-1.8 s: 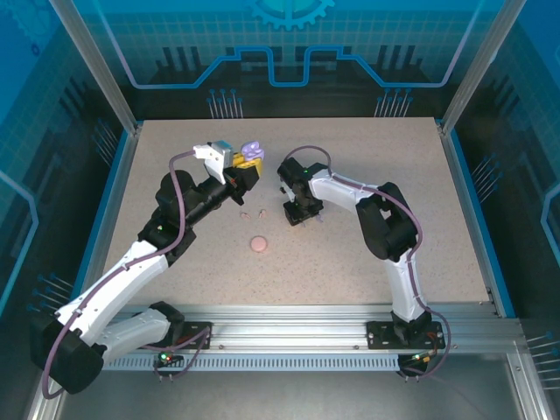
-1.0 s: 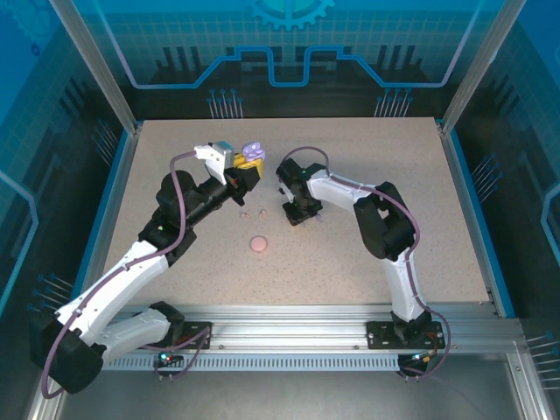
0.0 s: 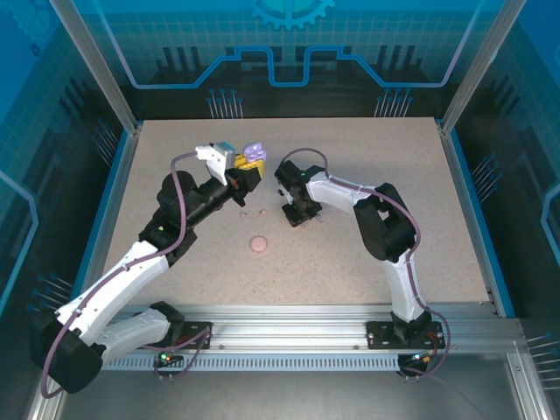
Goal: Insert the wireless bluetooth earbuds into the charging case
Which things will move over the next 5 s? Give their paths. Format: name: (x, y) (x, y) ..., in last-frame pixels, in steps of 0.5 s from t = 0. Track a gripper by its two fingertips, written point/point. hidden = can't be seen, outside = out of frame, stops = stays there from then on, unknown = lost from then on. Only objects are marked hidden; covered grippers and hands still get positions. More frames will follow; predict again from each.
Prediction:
purple charging case: (254, 153) (255, 153) (262, 159) (276, 171) (284, 170) stops
robot's left gripper: (256, 158)/(261, 161) (257, 158)/(262, 162) (260, 166)/(265, 170) (278, 176)/(283, 181) (285, 173)/(290, 178) (287, 169)/(292, 174) stops
robot's right gripper: (296, 222)/(303, 218) (299, 222)/(301, 221) (303, 188)/(305, 187) (316, 149)/(319, 148) (301, 154)/(304, 152) (289, 157)/(292, 155) (287, 159)/(290, 157) (287, 161)/(289, 160) (284, 164)/(286, 162) (283, 165)/(285, 164) (291, 158)/(293, 156)

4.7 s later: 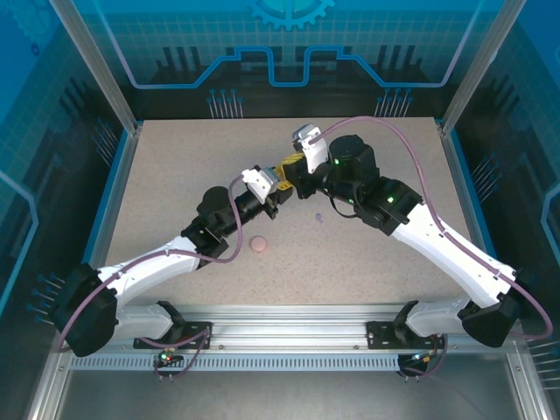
robot's left gripper: (290, 172)/(294, 177) (289, 170)/(294, 175) (289, 169)/(294, 175) (289, 170)/(294, 175) (290, 171)/(295, 176) (291, 170)/(295, 176) (291, 170)/(295, 175) (288, 171)/(292, 176) (280, 171)/(285, 176) stops
robot's right gripper: (284, 163)/(286, 161) (293, 157)/(295, 156) (293, 159)/(294, 158) (292, 160)/(293, 159) (291, 160)/(292, 159) (289, 166)/(290, 165) (280, 165)/(298, 151) (329, 156)/(352, 154) (320, 205)/(335, 205) (313, 209)/(324, 209) (314, 215)/(323, 214)

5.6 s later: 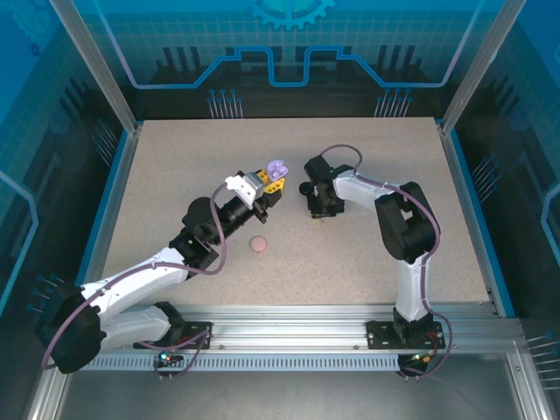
robot's left gripper: (277, 173)/(282, 178) (277, 173)/(282, 178) (277, 173)/(282, 178) (277, 173)/(282, 178) (278, 174)/(283, 179) (281, 174)/(286, 179) (286, 169)/(291, 175) stops
robot's right gripper: (317, 215)/(323, 215) (316, 216)/(322, 215) (317, 216)/(321, 215) (318, 214)/(319, 214) (319, 169)/(321, 169) (320, 132)/(322, 132) (298, 147)/(300, 146) (296, 151)/(298, 151) (293, 154)/(294, 153) stops

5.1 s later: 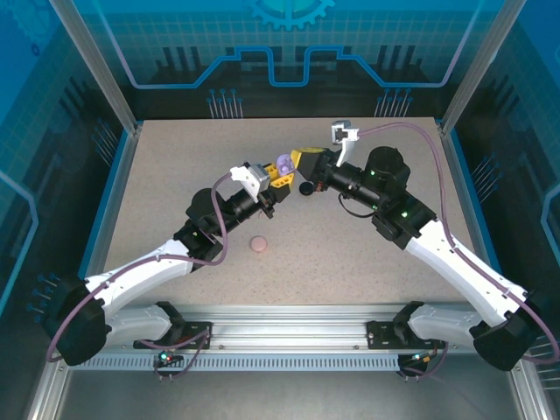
purple charging case: (285, 165) (285, 165) (286, 166) (287, 167) (287, 167) (286, 166) (292, 171) (298, 177) (302, 183) (304, 185) (318, 188)
purple earbud: (283, 169) (283, 169) (284, 170) (285, 171) (284, 171) (283, 170) (289, 174) (295, 180) (298, 185) hidden hidden
purple earbud: hidden hidden hidden hidden hidden hidden (299, 173) (302, 178) (306, 185) hidden hidden
robot's left gripper: (288, 168)/(292, 173) (288, 168)/(292, 173) (288, 169)/(293, 174) (288, 170)/(293, 175) (289, 170)/(294, 175) (289, 168)/(294, 173) (292, 171)/(296, 176) (299, 182)/(302, 188) (302, 185)/(305, 191) (303, 184)/(306, 190) (316, 192)/(320, 195)
robot's right gripper: (295, 153)/(297, 152) (292, 150)/(293, 150) (297, 153)/(298, 152) (294, 157)/(295, 156) (295, 162)/(299, 161) (289, 152)/(308, 145) (309, 136)/(325, 133) (302, 135)/(302, 135) (292, 161)/(293, 161) (306, 169)/(307, 169) (349, 184)/(365, 189)

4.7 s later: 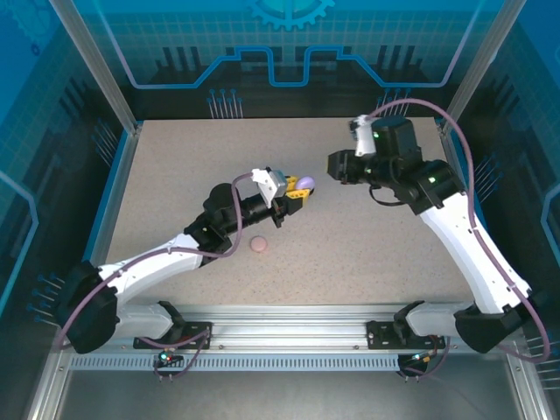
purple charging case: (304, 185) (327, 191) hidden hidden hidden (346, 197) hidden hidden hidden (346, 197) (346, 197)
robot's left gripper: (304, 184)/(308, 190) (326, 195)/(330, 197) (346, 195)/(350, 195) (341, 199)/(351, 198) (321, 189)/(348, 192) (299, 159)/(330, 165) (262, 168)/(294, 173) (209, 190)/(239, 185) (185, 196)/(212, 183) (175, 204)/(200, 185) (177, 204)/(200, 185)
robot's right gripper: (328, 163)/(336, 163) (353, 198)/(372, 205) (365, 198)/(383, 207) (366, 197)/(384, 207) (369, 192)/(392, 203) (371, 191)/(398, 206) (360, 196)/(389, 209) (319, 216)/(351, 219) (267, 224)/(298, 220) (249, 240)/(277, 236) (249, 242)/(270, 241)

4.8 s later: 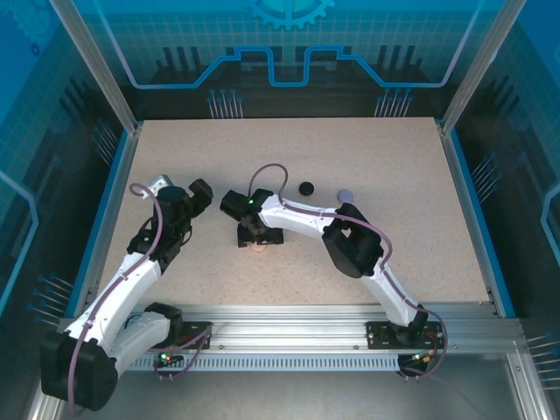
pink charging case: (258, 244) (258, 244) (258, 244) (264, 246) (286, 244) (311, 234) (313, 227) (313, 219) (309, 214) (305, 212) (302, 211)
robot's left gripper: (176, 205)/(200, 185) (178, 204)/(201, 184) (181, 205)/(205, 186) (184, 203)/(206, 184) (204, 201)/(226, 185) (239, 210)/(263, 200) (255, 210)/(277, 203) (272, 216)/(291, 215) (282, 220)/(297, 219) (285, 221)/(296, 218) (290, 214)/(299, 211)
robot's right gripper: (250, 242)/(274, 241) (250, 242)/(269, 241) (249, 242)/(269, 242) (253, 243)/(267, 243) (280, 239)/(293, 240) (309, 232)/(321, 234) (309, 222)/(321, 227) (309, 213)/(320, 220) (307, 207)/(316, 215) (299, 204)/(308, 214) (298, 204)/(306, 214)

